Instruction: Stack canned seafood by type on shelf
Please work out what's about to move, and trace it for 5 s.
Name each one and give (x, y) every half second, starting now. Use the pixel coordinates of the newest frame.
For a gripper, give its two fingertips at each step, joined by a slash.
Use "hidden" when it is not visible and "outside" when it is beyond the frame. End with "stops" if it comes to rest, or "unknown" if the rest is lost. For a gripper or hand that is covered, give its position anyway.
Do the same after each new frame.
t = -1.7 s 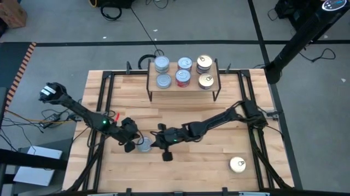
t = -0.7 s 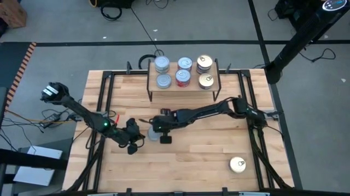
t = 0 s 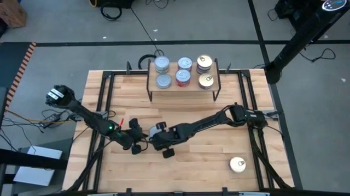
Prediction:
silver-blue can: (156, 133) (157, 133) (158, 133) (159, 133) (160, 133) (160, 132) hidden hidden hidden (163, 130) (168, 129)
robot's left gripper: (148, 136)/(148, 136) (149, 137)/(149, 137) (150, 134)/(150, 134) (150, 133)/(150, 133) (150, 133)/(150, 133) (150, 133)/(150, 133) (150, 132)/(150, 132) (152, 123)/(152, 123) (155, 123)/(155, 123) (157, 125)/(157, 125) (157, 127)/(157, 127)
robot's right gripper: (158, 143)/(157, 140) (159, 141)/(159, 139) (160, 143)/(160, 142) (161, 142)/(160, 140) (164, 142)/(163, 139) (164, 141)/(164, 141) (163, 142)/(163, 142) (165, 144)/(165, 144) (163, 141)/(163, 141) (163, 138)/(163, 138) (161, 131)/(161, 131)

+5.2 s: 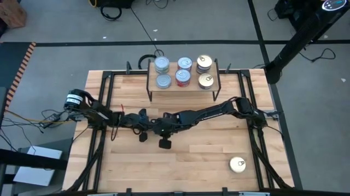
silver-blue can: (170, 128) (176, 123) hidden (174, 127) (172, 133) (172, 134) (172, 133) (173, 132) (172, 128) (171, 125) (170, 124)
robot's left gripper: (157, 128)/(157, 128) (157, 130)/(157, 130) (158, 129)/(158, 129) (159, 128)/(159, 128) (160, 127)/(160, 127) (164, 126)/(164, 126) (170, 128)/(170, 128) (170, 129)/(170, 129) (169, 130)/(169, 130) (169, 131)/(169, 131) (172, 134)/(172, 134)
robot's right gripper: (159, 131)/(159, 131) (159, 127)/(159, 126) (181, 120)/(181, 119) (180, 125)/(180, 125) (175, 138)/(175, 137) (173, 148)/(173, 148) (174, 142)/(174, 142) (173, 137)/(173, 137) (175, 127)/(175, 127) (173, 121)/(173, 120) (171, 122)/(171, 120)

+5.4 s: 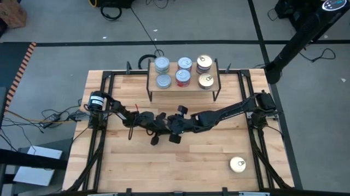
silver-blue can: (170, 124) (170, 124) (170, 124) (170, 125) (169, 125) (169, 125) (169, 125) (169, 125) (169, 124) (165, 111) (164, 89)
robot's left gripper: (172, 133)/(172, 133) (172, 133)/(172, 133) (172, 133)/(172, 133) (172, 133)/(172, 133) (173, 133)/(173, 133) (172, 132)/(172, 133) (172, 132)/(172, 132) (172, 132)/(171, 133) (172, 132)/(171, 133) (164, 130)/(164, 131) (162, 131)/(162, 131)
robot's right gripper: (168, 125)/(169, 120) (169, 129)/(172, 122) (174, 132)/(177, 124) (175, 134)/(180, 126) (174, 129)/(180, 121) (171, 129)/(177, 120) (172, 125)/(177, 118) (173, 126)/(176, 115) (173, 125)/(174, 119) (169, 117)/(169, 112) (165, 89)/(165, 85)

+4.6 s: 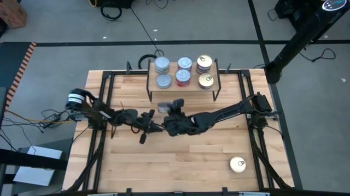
silver-blue can: (165, 108) (163, 85) (163, 80) stops
robot's right gripper: (168, 111)/(168, 106) (165, 86)/(165, 81) (167, 81)/(166, 77) (167, 80)/(167, 76) (167, 79)/(167, 74) (168, 78)/(168, 73) (166, 80)/(166, 75) (165, 82)/(165, 76) (166, 83)/(167, 75) (166, 83)/(168, 74) (167, 80)/(169, 71)

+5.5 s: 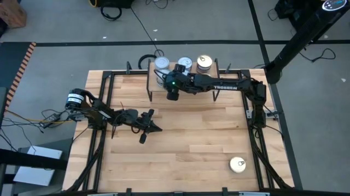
gold pull-tab can: (237, 164) (237, 164) (237, 164) (237, 164) (237, 164) hidden hidden hidden (213, 156) stops
robot's right gripper: (168, 84)/(170, 75) (167, 85)/(170, 75) (175, 97)/(175, 96) (192, 143)/(192, 143) (221, 176)/(221, 176) (234, 178)/(235, 178) (234, 161)/(234, 161) (221, 157)/(221, 157) (208, 152)/(209, 150) stops

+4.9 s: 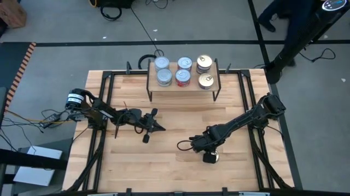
gold pull-tab can: (212, 157) (212, 157) (212, 157) (207, 157) (202, 150) (198, 142) (198, 136) (198, 135) hidden (198, 135) hidden
robot's right gripper: (208, 149)/(209, 148) (208, 151)/(208, 148) (208, 152)/(209, 148) (209, 150)/(209, 150) (205, 144)/(205, 144) (203, 134)/(203, 134) (203, 131)/(204, 130) (198, 140)/(199, 134) (198, 145)/(199, 140) (199, 143)/(199, 142) (197, 144)/(197, 144)

